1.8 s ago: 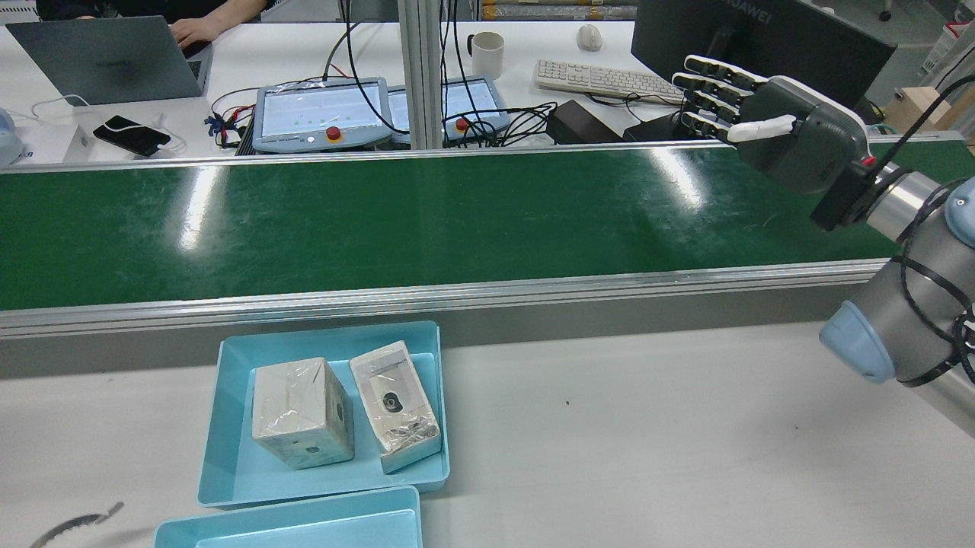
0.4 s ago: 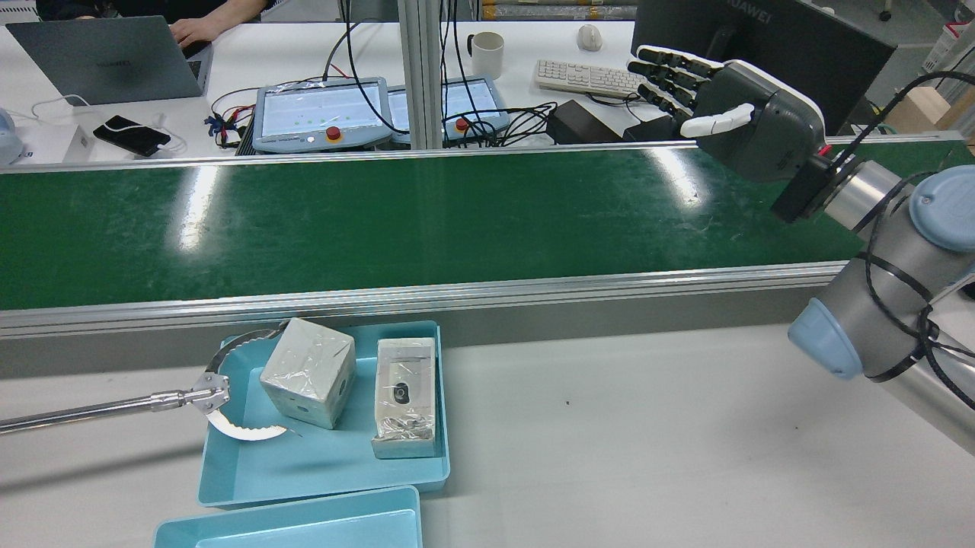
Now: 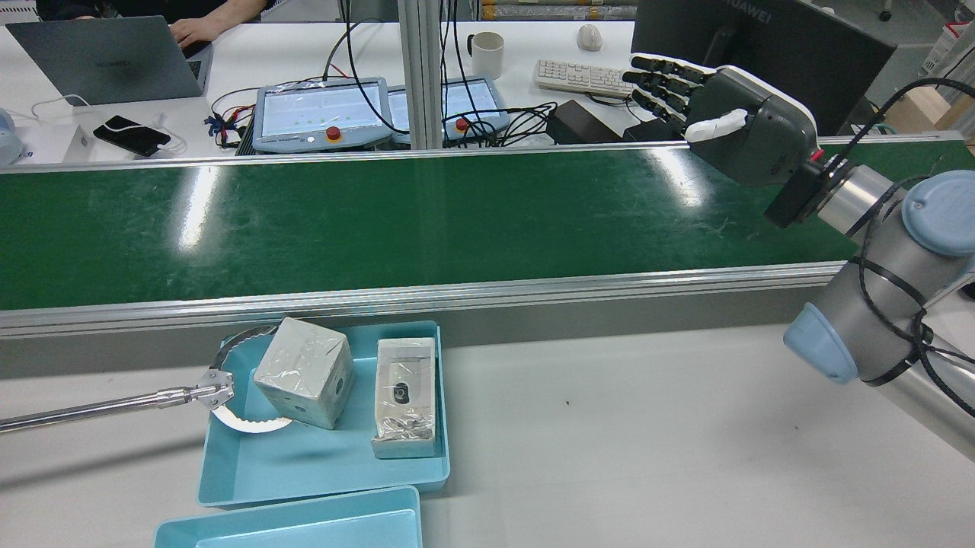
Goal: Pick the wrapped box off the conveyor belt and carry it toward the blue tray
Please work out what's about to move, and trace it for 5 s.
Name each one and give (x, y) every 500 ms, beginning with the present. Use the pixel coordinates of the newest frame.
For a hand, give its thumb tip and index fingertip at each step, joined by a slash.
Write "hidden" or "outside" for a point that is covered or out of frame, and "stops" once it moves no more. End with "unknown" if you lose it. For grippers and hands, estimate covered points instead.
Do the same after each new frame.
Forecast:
tall wrapped white box: hidden hidden hidden hidden hidden (0, 199) (0, 197) (2, 196) (21, 195) (41, 193) (61, 192)
wrapped white carton: (305, 373) (300, 373) (311, 379) hidden hidden (0, 461) stops
wrapped box with camera picture: (405, 397) (405, 397) (405, 397) (405, 397) (405, 397) (405, 397) (405, 397) (405, 397) (393, 397) (379, 396) (379, 396)
five-fingered robot hand: (687, 134)/(632, 61) (689, 142)/(638, 73) (702, 143)/(656, 72) (702, 143)/(659, 72) (702, 140)/(662, 69) (704, 136)/(664, 64) (707, 137)/(665, 62) (708, 142)/(662, 62) (694, 134)/(661, 78) (680, 120)/(662, 93) (681, 120)/(654, 71)

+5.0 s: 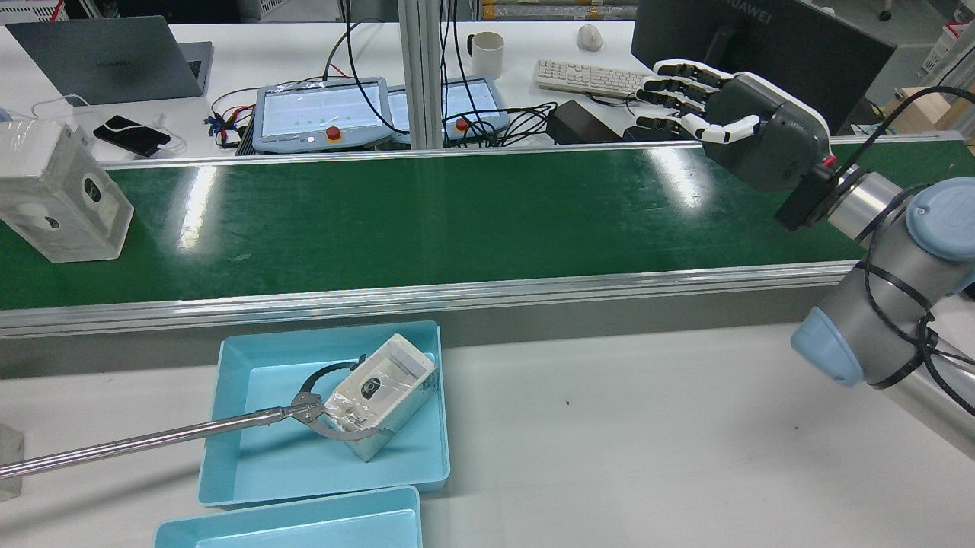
tall wrapped white box: (62, 192) (80, 190) (100, 189) (126, 188) (150, 187) (174, 187) (198, 185) (222, 184) (248, 183) (272, 182) (296, 181)
wrapped box with camera picture: (379, 396) (337, 410) (311, 419) hidden hidden hidden hidden hidden hidden hidden hidden
five-fingered robot hand: (681, 120)/(654, 70) (679, 121)/(652, 77) (678, 122)/(650, 82) (684, 120)/(652, 78) (683, 126)/(654, 76) (641, 149)/(622, 86) (571, 158)/(554, 80) (512, 165)/(494, 76) (496, 167)/(471, 84) (462, 183)/(449, 101) (460, 200)/(447, 119)

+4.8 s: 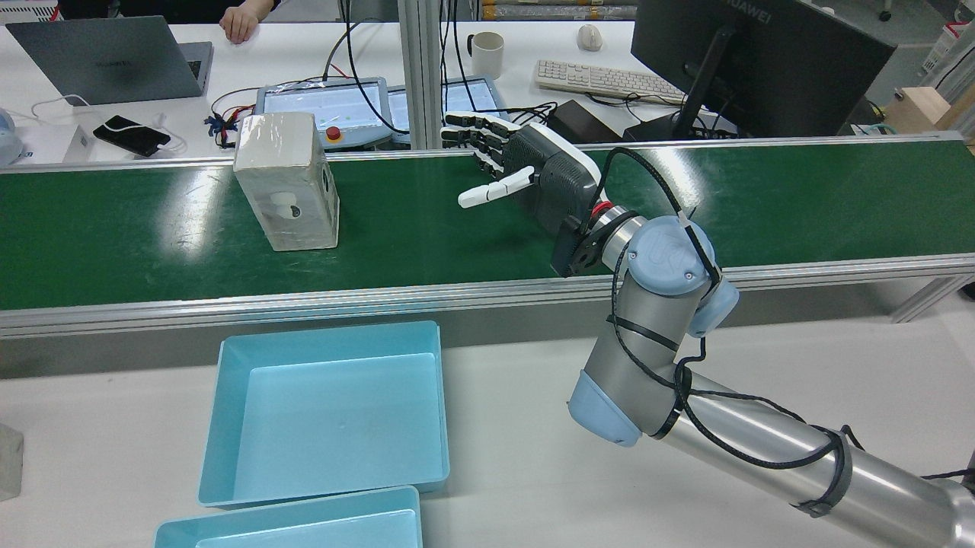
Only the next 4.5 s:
tall wrapped white box: (288, 181) (311, 180) (333, 179) (356, 178) (379, 177) (400, 177) (405, 193) (386, 240) (367, 286) (355, 317)
five-fingered robot hand: (460, 201)/(446, 119) (460, 198)/(447, 119) (460, 196)/(448, 120) (443, 192)/(433, 114) (418, 198)/(410, 116) (402, 207)/(399, 127) (394, 221)/(399, 141) (373, 263)/(382, 174) (351, 304)/(365, 207) (337, 332)/(353, 228)
human hand: (221, 26)/(229, 38) (221, 26)/(229, 38) (221, 26)/(229, 38) (220, 26)/(228, 37) (204, 33)/(205, 37) (181, 44)/(168, 38) stops

